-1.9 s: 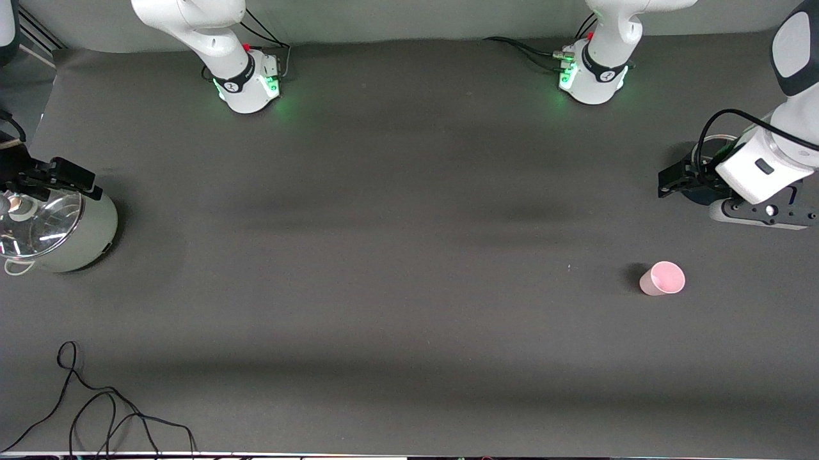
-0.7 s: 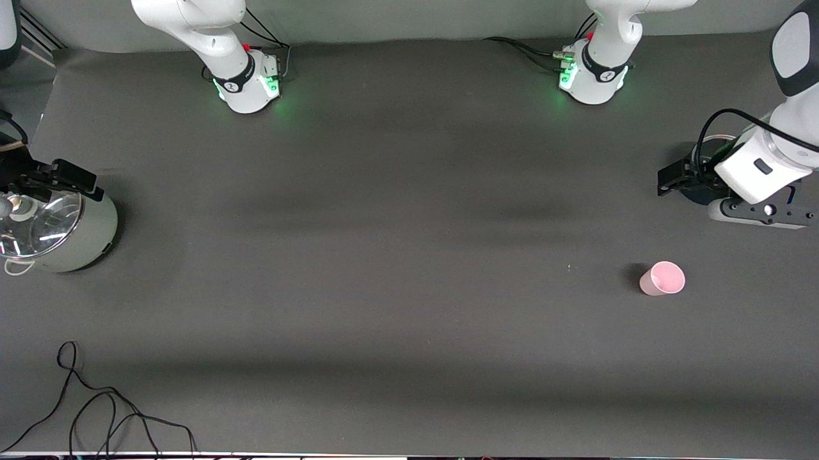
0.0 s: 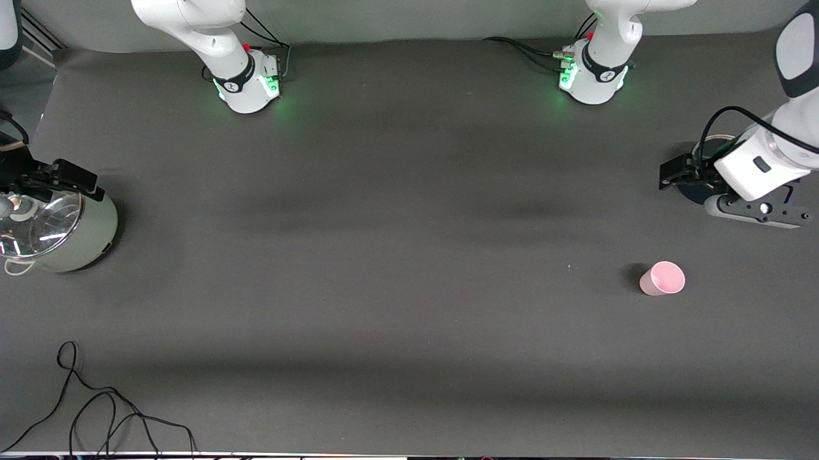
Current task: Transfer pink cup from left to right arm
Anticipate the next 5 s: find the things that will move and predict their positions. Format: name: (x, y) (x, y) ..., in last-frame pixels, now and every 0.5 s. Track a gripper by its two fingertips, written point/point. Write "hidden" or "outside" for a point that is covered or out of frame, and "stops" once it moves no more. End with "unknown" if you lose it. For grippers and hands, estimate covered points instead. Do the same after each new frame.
pink cup: (662, 279) (662, 279) (662, 279) (662, 279) (662, 279) (662, 279) (662, 279) (661, 279) (651, 287) (641, 294) (581, 323)
robot's left gripper: (664, 185)/(713, 194) (716, 188)/(761, 209) (744, 208)/(779, 241) (726, 229)/(745, 265) (701, 241)/(713, 276) (680, 256)/(694, 290) (662, 261)/(675, 295) (647, 266)/(659, 300) (640, 276)/(649, 301) (627, 283)/(635, 307) (565, 323)/(575, 349)

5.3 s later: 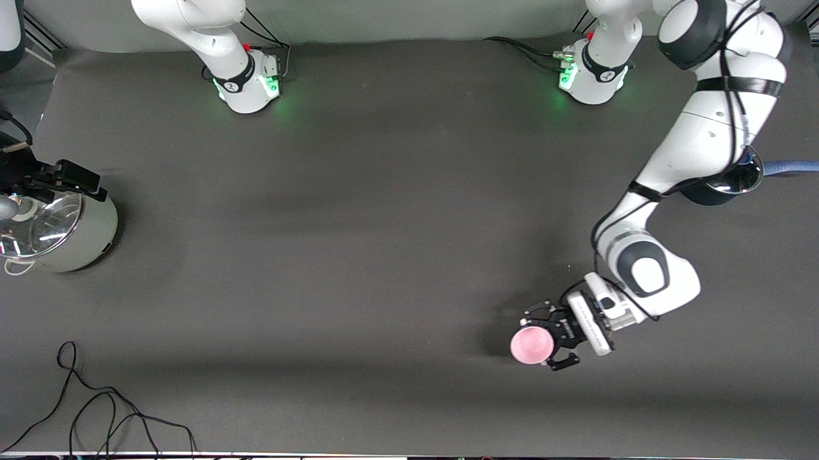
pink cup: (532, 345) (471, 345) (415, 329) (371, 297) (343, 270) (333, 259) stops
robot's left gripper: (514, 336)/(527, 362) (467, 352)/(485, 377) (387, 322)/(411, 342) (355, 302)/(379, 322) (318, 266)/(342, 287) stops
robot's right gripper: (55, 199)/(103, 197) (54, 199)/(103, 197) (54, 199)/(103, 197) (54, 199)/(103, 197) (55, 211)/(105, 208) (87, 222)/(138, 219) (170, 230)/(221, 228) (226, 237)/(273, 232) (247, 250)/(290, 253) (261, 271)/(303, 276) (280, 276)/(320, 285)

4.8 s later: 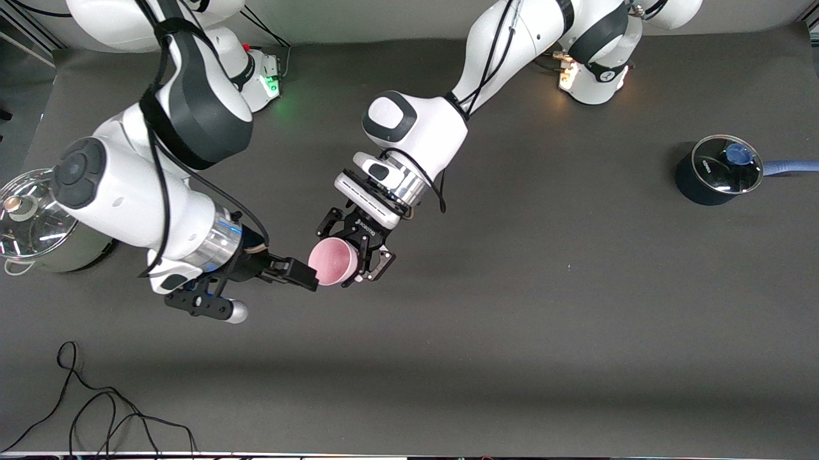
pink cup: (335, 261) (335, 262) (337, 262) (337, 262) (336, 262) (333, 260) (332, 258) (321, 266) (308, 275) (294, 285) (257, 291)
robot's left gripper: (316, 268)/(340, 289) (318, 268)/(342, 289) (319, 269)/(343, 289) (319, 269)/(343, 290) (319, 268)/(343, 289) (317, 266)/(340, 287) (315, 264)/(338, 285) (315, 262)/(343, 287) (317, 262)/(351, 293) (331, 275)/(355, 315) (440, 268)/(451, 320)
robot's right gripper: (275, 278)/(315, 286) (276, 273)/(317, 282) (291, 258)/(333, 265) (291, 252)/(333, 256) (289, 260)/(316, 263) (299, 260)/(314, 261) (309, 260)/(310, 260) (308, 261)/(309, 261) (303, 266)/(304, 266) (279, 288)/(280, 288) (230, 297)/(232, 297)

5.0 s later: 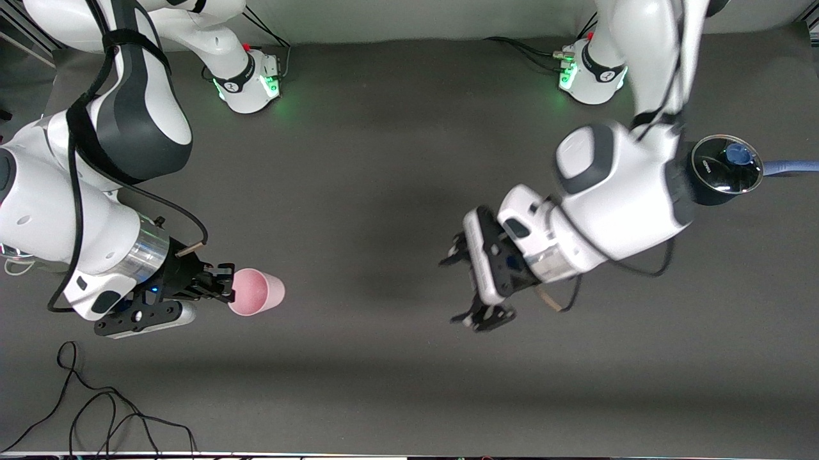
pink cup: (256, 291) (184, 293) (136, 294) (114, 296) (145, 301) stops
robot's left gripper: (441, 267)/(452, 318) (526, 179)/(551, 230) (554, 168)/(607, 188) (626, 205)/(681, 206) (631, 221)/(682, 219) (658, 195)/(710, 200) (659, 193)/(711, 199) (656, 197)/(708, 203) (682, 207)/(737, 212) stops
robot's right gripper: (230, 297)/(231, 297) (163, 301)/(165, 301) (68, 304)/(70, 303) (99, 307)/(100, 307) (127, 310)/(128, 309) (127, 315)/(135, 310) (105, 324)/(137, 304) (73, 289)/(113, 275) (85, 227)/(129, 226) (68, 196)/(113, 198) (55, 194)/(101, 198)

